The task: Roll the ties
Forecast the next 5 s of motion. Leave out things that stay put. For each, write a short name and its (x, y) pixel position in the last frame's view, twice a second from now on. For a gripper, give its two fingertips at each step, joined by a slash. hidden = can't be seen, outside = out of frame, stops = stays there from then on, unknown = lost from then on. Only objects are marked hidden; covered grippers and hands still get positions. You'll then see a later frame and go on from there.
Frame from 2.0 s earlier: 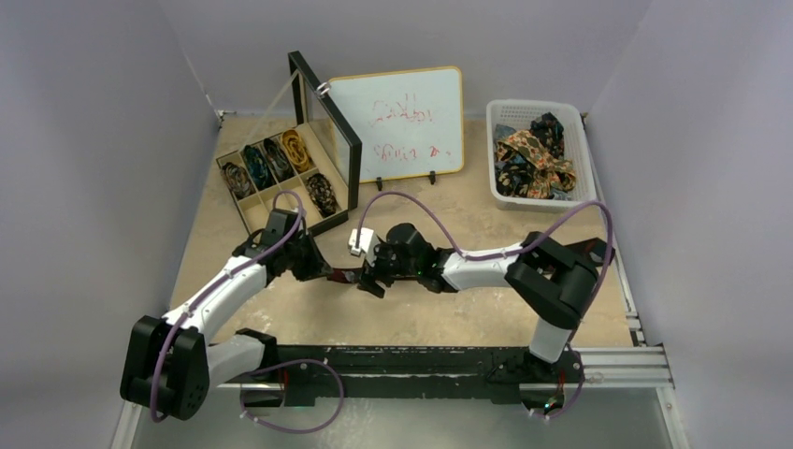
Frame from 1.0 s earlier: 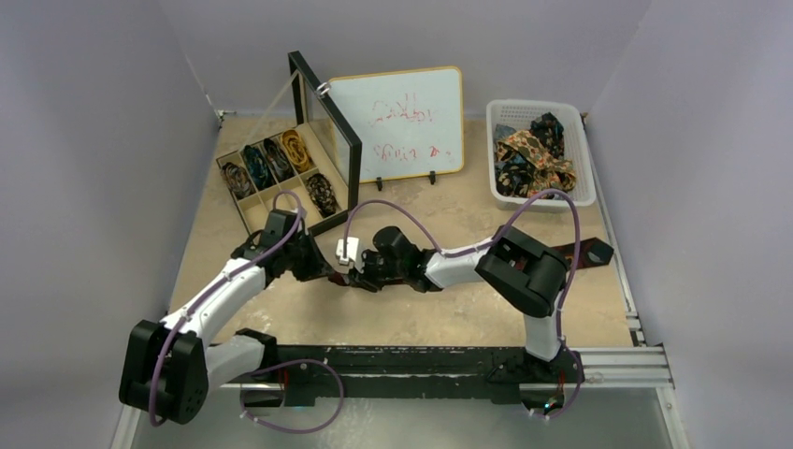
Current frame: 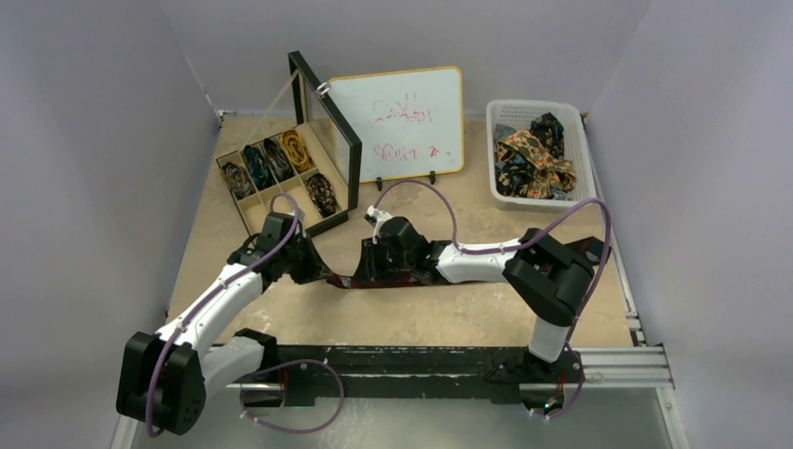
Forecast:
robot's left gripper: (330, 273)/(331, 273) (330, 273)/(331, 273) (330, 273)/(332, 272) (332, 272)/(334, 271) (352, 269)/(353, 268) (362, 265)/(363, 264) (381, 268)/(383, 267) (379, 260)/(390, 256) (340, 257)/(354, 249) (324, 271)/(336, 260) (329, 272)/(340, 263)
robot's right gripper: (354, 278)/(358, 277) (355, 285)/(356, 285) (352, 281)/(354, 281) (355, 279)/(356, 279) (353, 277)/(355, 276) (385, 246)/(392, 246) (393, 247)/(402, 248) (393, 250)/(407, 251) (372, 252)/(389, 235) (364, 285)/(369, 258) (367, 270)/(369, 259)

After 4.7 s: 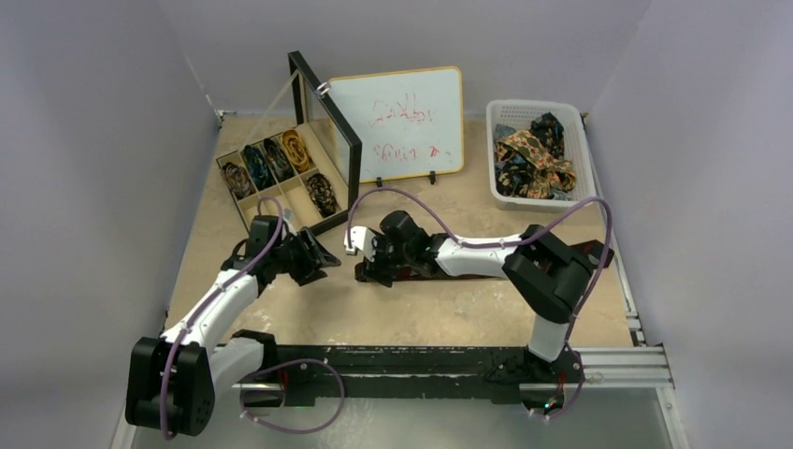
dark red patterned tie: (488, 269) (488, 269) (479, 271) (472, 271) stops
robot's left gripper: (327, 272)/(339, 262) (329, 274)/(341, 264) (327, 274)/(338, 265) (324, 278)/(335, 269) (326, 278)/(337, 269) (334, 282)/(343, 275) (337, 285)/(344, 278) (338, 289)/(344, 283) (339, 288)/(344, 283) stops
robot's right gripper: (368, 278)/(371, 255) (367, 271)/(367, 264) (353, 287)/(352, 280) (353, 298)/(348, 275) (381, 260)/(401, 236) (370, 259)/(378, 259) (364, 277)/(371, 278) (363, 280)/(372, 281) (367, 281)/(374, 282) stops

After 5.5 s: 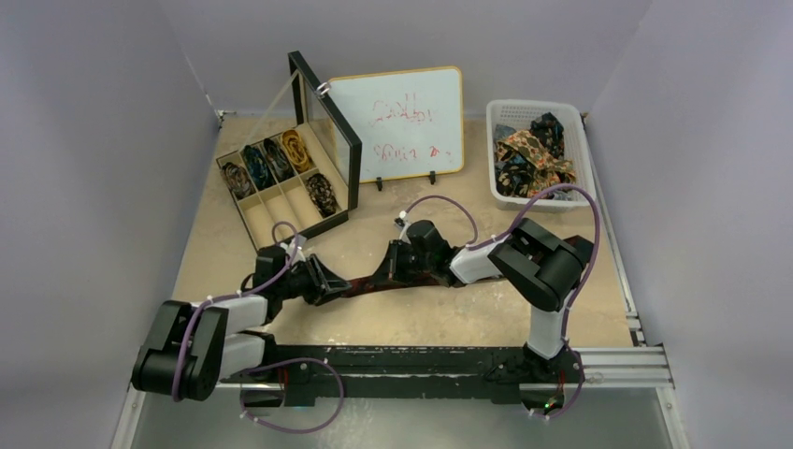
robot's right gripper: (370, 281)/(370, 281) (368, 278)/(371, 278) (380, 261)/(389, 261) (396, 268)/(399, 267) (392, 254)/(401, 251) (367, 283)/(373, 282) (361, 288)/(364, 288) (361, 281)/(366, 281) stops

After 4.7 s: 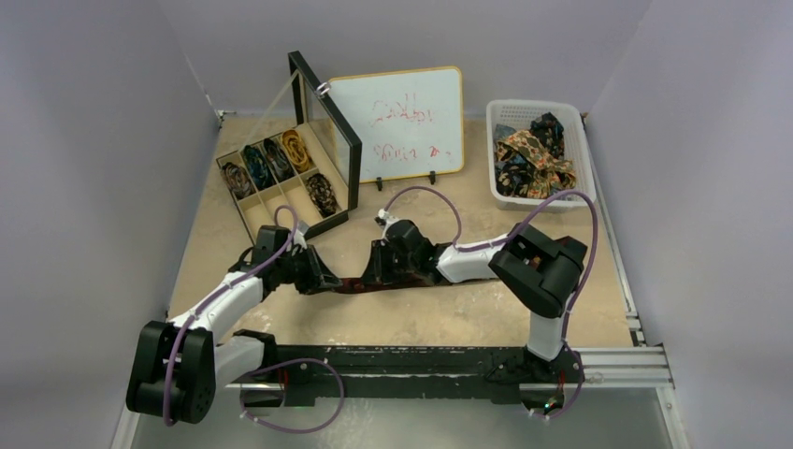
robot's left gripper: (338, 285)/(341, 283) (333, 287)/(342, 280) (333, 285)/(335, 283) (332, 272)/(334, 271) (328, 271)/(330, 270) (334, 271)/(337, 270) (361, 275)/(365, 276) (377, 273)/(398, 275) (346, 255)/(369, 250) (332, 269)/(352, 256) (318, 275)/(338, 259)
robot's right gripper: (362, 280)/(364, 279) (362, 280)/(363, 280) (359, 280)/(363, 280) (356, 270)/(361, 269) (350, 276)/(352, 276) (386, 243)/(391, 243) (407, 249)/(417, 250) (408, 253)/(425, 256) (400, 233)/(419, 224) (388, 245)/(404, 221) (367, 282)/(371, 251)

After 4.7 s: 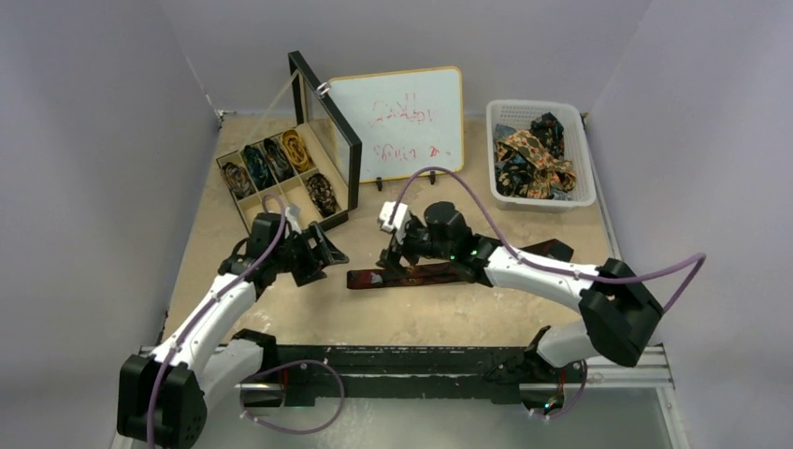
robot's left gripper: (327, 272)/(347, 258) (316, 276)/(336, 259) (314, 278)/(334, 260) (314, 278)/(334, 260) (301, 284)/(322, 265) (308, 281)/(329, 263) (312, 281)/(332, 263) (319, 285)/(338, 268) (322, 284)/(339, 269) (328, 285)/(344, 271) (329, 284)/(343, 273)
robot's right gripper: (377, 262)/(387, 232) (363, 289)/(365, 257) (358, 294)/(357, 273) (355, 288)/(354, 279) (344, 293)/(343, 277) (355, 276)/(369, 241) (373, 261)/(392, 260) (364, 269)/(373, 271) stops

